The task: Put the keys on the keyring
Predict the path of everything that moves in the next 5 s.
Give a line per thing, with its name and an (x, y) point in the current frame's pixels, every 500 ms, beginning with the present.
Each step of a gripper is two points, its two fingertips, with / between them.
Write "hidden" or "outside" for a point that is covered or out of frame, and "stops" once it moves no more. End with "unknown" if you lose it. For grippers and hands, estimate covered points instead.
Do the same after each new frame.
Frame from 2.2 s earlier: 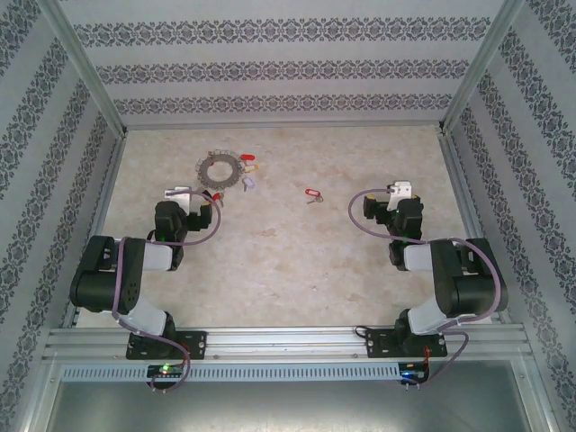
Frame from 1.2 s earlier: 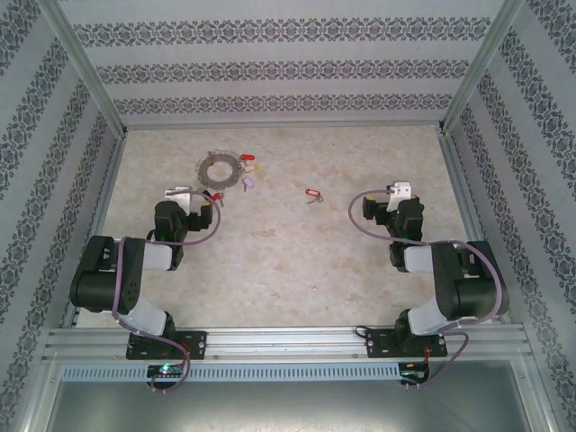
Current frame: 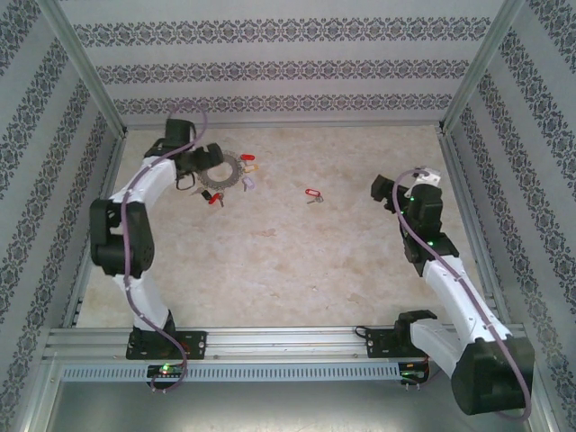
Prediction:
large metal keyring disc with tagged keys: (220, 170) (220, 170) (241, 185) (260, 215) (261, 216) (261, 216) (261, 216) (261, 216) (262, 216) (271, 224) (280, 241)
robot's left gripper: (189, 168)/(216, 157) (217, 178)/(242, 172) (250, 201)/(275, 201) (267, 225)/(293, 230) (230, 186)/(262, 191) (213, 199)/(244, 199) (213, 198)/(244, 198) (214, 198)/(245, 198) (215, 199)/(246, 199) (222, 195)/(249, 203) (255, 207)/(258, 217)
robot's right gripper: (383, 177)/(412, 189) (363, 191)/(393, 199) (354, 193)/(383, 200) (340, 183)/(365, 187) (296, 204)/(305, 203) (279, 230)/(287, 229) (279, 225)/(285, 225) (278, 223)/(283, 223) (282, 224)/(282, 224) (279, 213)/(279, 213) (278, 216)/(278, 216)

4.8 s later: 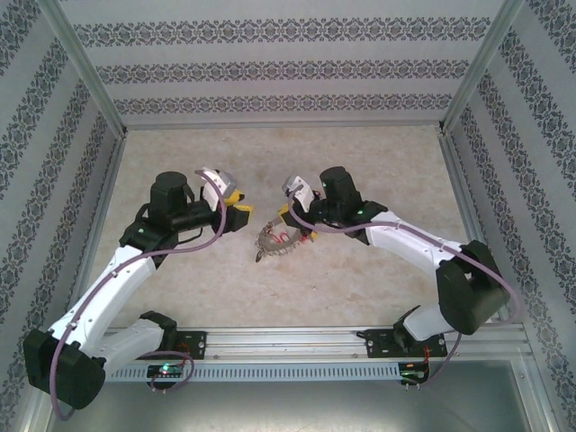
large metal keyring disc with tagged keys: (281, 236) (280, 250) (277, 254) (274, 252) (274, 250) (269, 248) (269, 250) (278, 255) (283, 254) stops
robot's left gripper: (244, 197)/(254, 209) (261, 219)/(263, 228) (268, 236)/(268, 242) (268, 230)/(268, 237) (268, 228)/(268, 234) (266, 229)/(266, 229) (268, 230)/(268, 231) (269, 227)/(269, 228) (266, 222)/(267, 227) (255, 215)/(261, 226) (252, 214)/(259, 224)
robot's right gripper: (279, 213)/(279, 213) (275, 224)/(275, 224) (271, 230)/(271, 230) (269, 232)/(269, 232) (267, 230)/(267, 230) (266, 228)/(266, 228) (271, 233)/(271, 223) (277, 238)/(277, 227) (302, 232)/(306, 222) (315, 259)/(317, 247) (314, 261)/(314, 251)

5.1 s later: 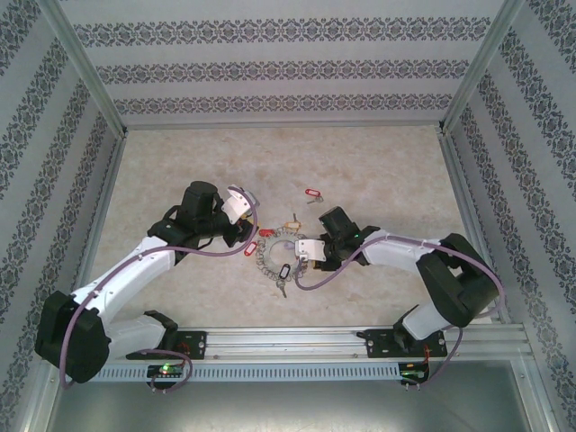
robot's left gripper: (252, 214)/(259, 225) (251, 214)/(258, 224) (251, 214)/(258, 224) (250, 213)/(257, 223) (250, 214)/(257, 224) (250, 216)/(258, 226) (251, 217)/(258, 227) (251, 218)/(258, 227) (251, 218)/(258, 228) (251, 218)/(258, 228) (264, 213)/(270, 223)
robot's right gripper: (314, 262)/(314, 253) (313, 262)/(312, 254) (310, 260)/(310, 248) (311, 251)/(311, 242) (314, 253)/(314, 244) (316, 211)/(324, 206) (311, 246)/(319, 246) (304, 254)/(312, 254) (304, 258)/(308, 258) (307, 259)/(308, 259) (294, 252)/(294, 252)

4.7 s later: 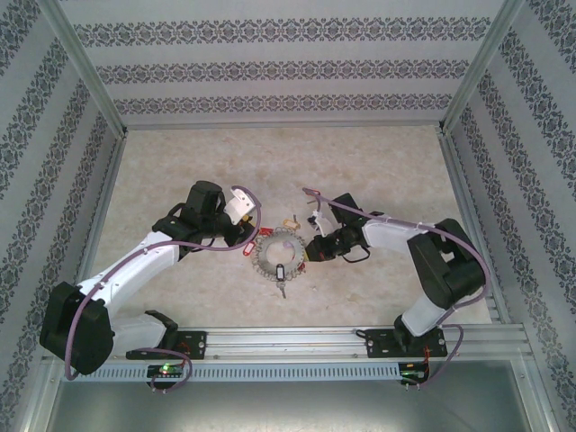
large metal keyring disc with tagged keys: (280, 253) (276, 249) (272, 249) (268, 257) (265, 256) (265, 254) (265, 254) (274, 246) (280, 244) (280, 249) (281, 255)
robot's left gripper: (252, 219)/(259, 229) (270, 216)/(274, 226) (271, 224)/(274, 236) (261, 229)/(267, 239) (265, 233)/(270, 244) (271, 236)/(274, 247) (273, 239)/(273, 241) (273, 235)/(273, 236) (273, 236)/(273, 237) (274, 241)/(274, 241) (274, 244)/(274, 245)
robot's right gripper: (306, 258)/(306, 258) (291, 249)/(291, 249) (286, 239)/(286, 239) (290, 249)/(290, 249) (281, 240)/(281, 240) (277, 237)/(277, 237) (274, 239)/(274, 239) (282, 238)/(284, 223) (286, 238)/(288, 221) (280, 236)/(281, 220) (284, 232)/(286, 216)

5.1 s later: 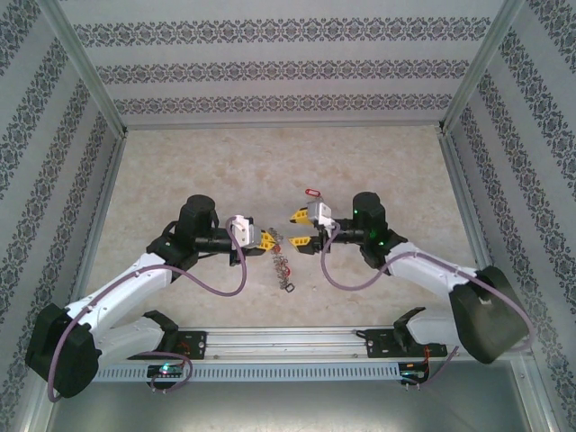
robot's right gripper: (289, 239)/(290, 221) (282, 245)/(283, 227) (281, 225)/(283, 209) (300, 210)/(309, 197) (357, 179)/(383, 185) (346, 190)/(361, 192) (314, 194)/(326, 192) (314, 195)/(322, 193) (317, 197)/(324, 195) stops

